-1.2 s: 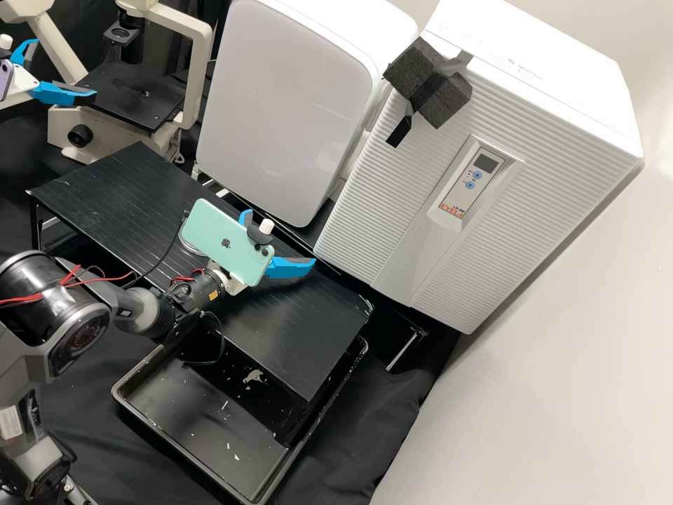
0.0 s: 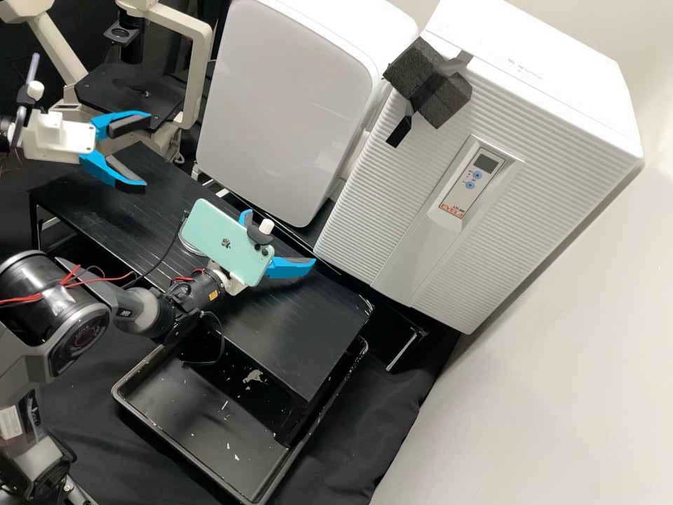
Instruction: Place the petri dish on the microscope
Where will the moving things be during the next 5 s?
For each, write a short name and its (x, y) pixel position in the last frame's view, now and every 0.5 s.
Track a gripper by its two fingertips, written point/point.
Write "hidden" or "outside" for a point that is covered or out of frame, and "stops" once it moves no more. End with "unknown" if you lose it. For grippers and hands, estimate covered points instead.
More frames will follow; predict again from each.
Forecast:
clear petri dish: (204, 236) (204, 236) (204, 236) (204, 236) (204, 236) (204, 236) (204, 236) (204, 236) (202, 234) (195, 228) (167, 182)
left gripper: (150, 116)/(146, 184) (179, 162)/(173, 226) (202, 193)/(195, 254) (214, 201)/(209, 262) (221, 203)/(215, 264) (223, 204)/(215, 265) (221, 206)/(214, 265) (218, 208)/(213, 262) (215, 210)/(211, 258) (207, 202)/(202, 250) (175, 158)/(180, 201)

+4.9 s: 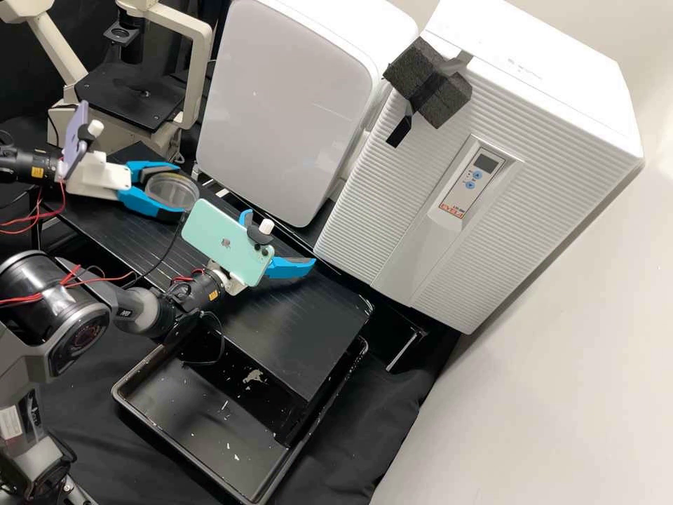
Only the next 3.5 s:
clear petri dish: (171, 191) (148, 144) (135, 106) (132, 97) (129, 87) (127, 80) stops
left gripper: (181, 167)/(183, 211) (151, 121)/(166, 158) (134, 87)/(157, 119) (128, 78)/(155, 109) (122, 68)/(153, 100) (117, 60)/(151, 93) (113, 60)/(150, 95) (72, 65)/(123, 105)

